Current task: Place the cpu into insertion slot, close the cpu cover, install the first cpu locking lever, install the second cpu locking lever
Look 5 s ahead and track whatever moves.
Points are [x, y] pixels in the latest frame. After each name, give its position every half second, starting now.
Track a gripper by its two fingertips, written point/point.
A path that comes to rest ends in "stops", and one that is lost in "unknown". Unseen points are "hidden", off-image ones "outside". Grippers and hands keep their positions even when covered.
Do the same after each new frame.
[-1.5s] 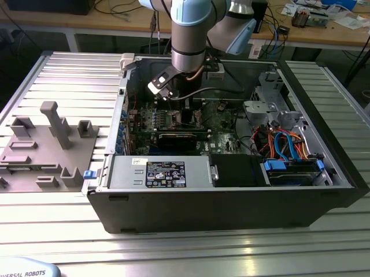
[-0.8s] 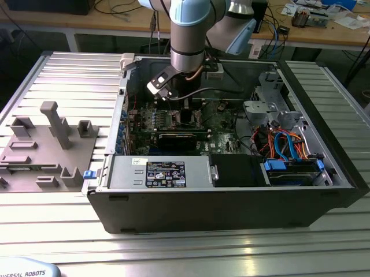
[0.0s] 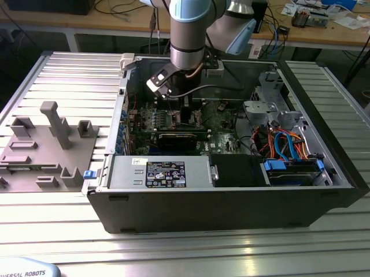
gripper: [184, 123]/[183, 111] [185, 122]/[184, 110] [185, 119]/[185, 114] [185, 117]/[185, 116] [185, 118]/[185, 118] [185, 118]/[185, 118] [185, 116]/[185, 116] [186, 112]/[186, 112] [187, 106]/[187, 106] [188, 101]/[187, 101] [188, 101]/[187, 101]

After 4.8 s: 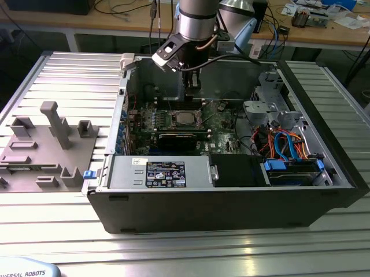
gripper: [188, 101]/[187, 101] [188, 101]/[187, 101] [188, 101]/[188, 101] [189, 101]/[189, 101] [192, 101]/[192, 101] [194, 101]/[194, 101] [196, 101]/[196, 101] [198, 101]/[198, 101] [200, 101]/[199, 101] [201, 101]/[201, 101] [203, 101]/[202, 101]

